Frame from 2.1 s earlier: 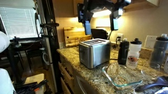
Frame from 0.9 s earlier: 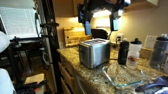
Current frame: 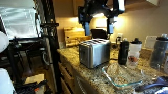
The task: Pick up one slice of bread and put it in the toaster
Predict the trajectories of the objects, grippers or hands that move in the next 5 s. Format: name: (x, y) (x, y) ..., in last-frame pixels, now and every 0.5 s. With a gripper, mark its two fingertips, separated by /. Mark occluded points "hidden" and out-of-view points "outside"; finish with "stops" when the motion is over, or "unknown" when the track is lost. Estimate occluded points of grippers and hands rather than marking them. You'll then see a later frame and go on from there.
gripper: (109, 34)/(88, 36) (112, 36)/(92, 36) (112, 40)/(95, 38) (109, 42)/(94, 39) (112, 43)/(97, 41) (116, 47)/(101, 44) (117, 47)/(103, 44) (118, 50)/(106, 46) (117, 53)/(105, 49) (116, 57)/(105, 52) (114, 58)/(103, 53)

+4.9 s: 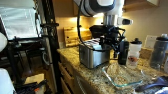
gripper: (115, 58)/(104, 53) (114, 59)/(103, 54) (112, 61)/(102, 56) (110, 63)/(100, 58) (111, 63)/(101, 57) (112, 66)/(102, 60) (111, 68)/(102, 62) (115, 67)/(105, 62) (119, 67)/(109, 61) stops

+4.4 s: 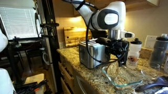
slice of bread: (113, 70) (113, 70) (113, 70) (113, 70) (113, 70) (115, 68) (116, 64) (116, 60) (116, 54) (113, 48) (110, 42)
gripper: (120, 66)/(109, 61) (120, 66)/(110, 61) (119, 67)/(109, 62) (118, 68)/(109, 64) (115, 67)/(112, 66) (116, 66)/(114, 65) (118, 61)/(116, 61) (119, 57)/(117, 57) (117, 51)/(115, 51) (113, 44)/(111, 44) (111, 39)/(109, 39)

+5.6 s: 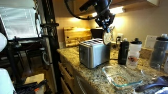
slice of bread: (108, 36) (104, 33) (99, 32) (94, 32) (90, 32) (89, 33) (89, 34) (90, 35) (91, 35) stops
gripper: (109, 32)/(107, 33) (105, 29)/(103, 30) (98, 28)/(97, 29) (94, 29)/(92, 29) (90, 29)/(89, 29) (88, 29)/(87, 30) (89, 31)/(88, 31) (90, 32)/(89, 32) (91, 32)/(90, 32) (92, 32)/(90, 33) (92, 34)/(91, 34)

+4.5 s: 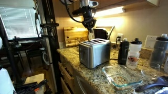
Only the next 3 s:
gripper: (92, 32)/(90, 33) (92, 34)/(91, 34) (92, 35)/(91, 35) (93, 34)/(92, 34) (94, 34)/(93, 34) (93, 35)/(92, 35) (93, 36)/(92, 35)

